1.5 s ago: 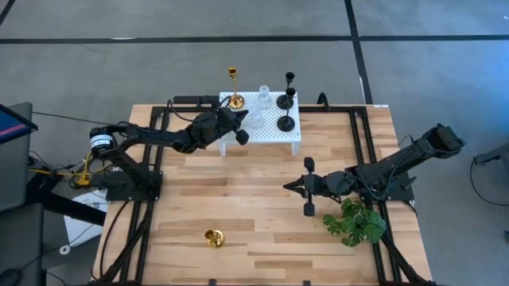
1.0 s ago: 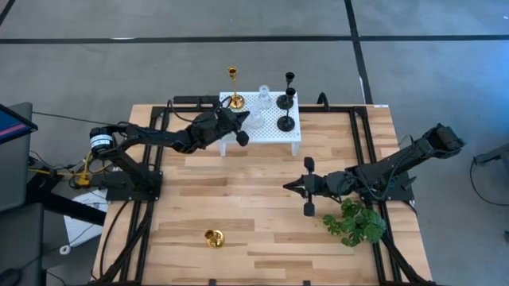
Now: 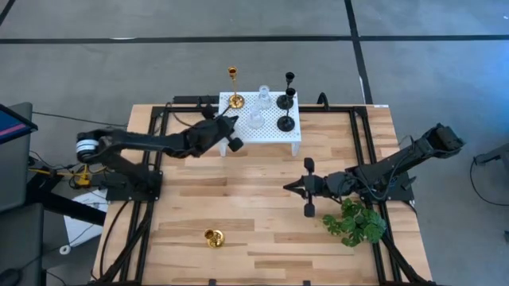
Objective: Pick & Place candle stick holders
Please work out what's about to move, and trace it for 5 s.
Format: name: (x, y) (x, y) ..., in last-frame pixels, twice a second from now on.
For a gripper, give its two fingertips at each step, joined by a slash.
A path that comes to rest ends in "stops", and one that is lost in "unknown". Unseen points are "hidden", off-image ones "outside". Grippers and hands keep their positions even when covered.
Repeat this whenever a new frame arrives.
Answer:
robot's left gripper: (238, 116)/(238, 116) (213, 120)/(213, 120) (237, 113)/(237, 113) (254, 110)/(254, 110) (257, 111)/(257, 111) (236, 130)/(236, 130) (205, 172)/(205, 172) (198, 199)/(198, 199) (198, 206)/(198, 206) (201, 206)/(201, 206) (203, 204)/(203, 204)

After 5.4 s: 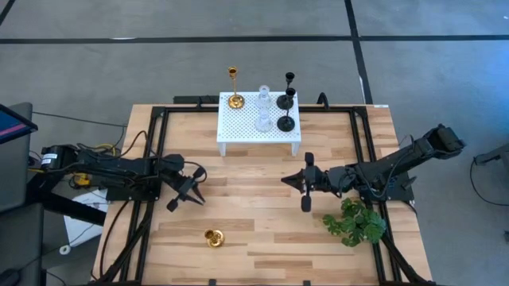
short gold candlestick holder: (214, 238) (214, 238) (214, 238) (214, 238) (214, 238) (214, 238) (214, 237) (217, 235) (221, 223) (230, 197) (235, 147)
robot's left gripper: (205, 202)/(203, 204) (207, 207)/(199, 215) (213, 216)/(201, 226) (220, 227)/(207, 237) (222, 239)/(208, 248) (221, 239)/(212, 245) (218, 241)/(215, 243) (219, 240)/(218, 241) (227, 227)/(226, 228) (232, 198)/(232, 199) (242, 144)/(242, 145)

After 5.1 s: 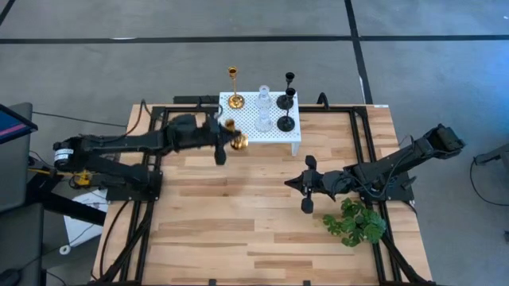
short gold candlestick holder: (236, 136) (236, 129) (236, 122) (235, 114) stops
robot's left gripper: (240, 134)/(241, 134) (240, 111)/(241, 112) (241, 110)/(241, 110) (238, 111)/(239, 112) (237, 109)/(240, 114) (232, 105)/(239, 116) (211, 117)/(216, 128) (211, 153)/(211, 154) (214, 157)/(214, 157) (214, 156)/(214, 157) (209, 156)/(209, 157)
robot's right gripper: (285, 183)/(285, 183) (285, 183)/(285, 183) (285, 183)/(285, 183) (285, 183)/(285, 183) (285, 183)/(285, 183) (285, 183)/(285, 183) (285, 183)/(285, 183) (288, 183)/(288, 183) (309, 166)/(309, 166) (309, 165)/(309, 165) (331, 158)/(331, 158)

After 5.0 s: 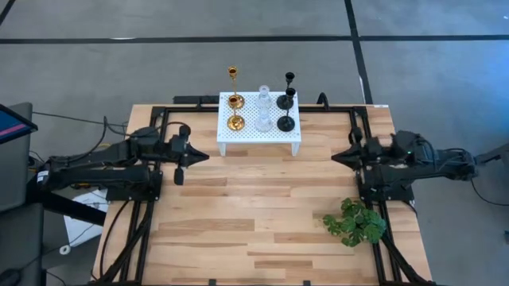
robot's left gripper: (209, 156)/(209, 157) (199, 157)/(199, 158) (192, 163)/(192, 163) (199, 167)/(199, 167) (202, 169)/(202, 170) (203, 170)/(202, 170) (203, 175)/(202, 176) (203, 174)/(203, 175) (204, 160)/(204, 161) (203, 155)/(203, 156) (203, 155)/(203, 156)
robot's right gripper: (331, 158)/(331, 158) (347, 158)/(347, 158) (350, 159)/(350, 159) (348, 160)/(348, 160) (325, 171)/(325, 171) (320, 175)/(320, 175) (318, 178)/(318, 178) stops

